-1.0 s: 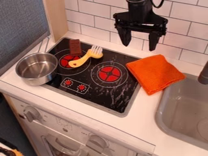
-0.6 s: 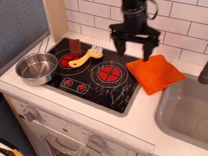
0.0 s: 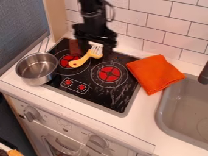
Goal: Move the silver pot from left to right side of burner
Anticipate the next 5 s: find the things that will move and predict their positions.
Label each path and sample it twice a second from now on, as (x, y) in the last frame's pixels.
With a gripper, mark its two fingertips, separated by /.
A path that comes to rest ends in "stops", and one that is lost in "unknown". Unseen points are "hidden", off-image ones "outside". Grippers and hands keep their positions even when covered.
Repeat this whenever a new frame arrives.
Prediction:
silver pot: (37, 68) (37, 68) (37, 68) (37, 68) (37, 68) (38, 69) (38, 63) (53, 58) (87, 70) (110, 89) (123, 92)
black robot gripper: (84, 52)/(106, 58) (58, 59)/(80, 65) (49, 66)/(71, 71) (41, 73)/(62, 76) (46, 75)/(58, 78) (51, 75)/(58, 79) (54, 68)/(60, 72) (69, 64)/(75, 68) (104, 79)/(110, 84) (123, 100)/(129, 107) (132, 107)/(138, 115)

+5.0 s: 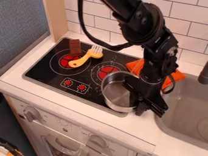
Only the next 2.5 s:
silver pot: (123, 92) (128, 89) (132, 88) stops
black robot gripper: (132, 107)/(138, 115) (129, 104)/(143, 120) (125, 98)/(146, 116) (118, 79)/(142, 93) (116, 71)/(141, 85) (116, 71)/(141, 85)

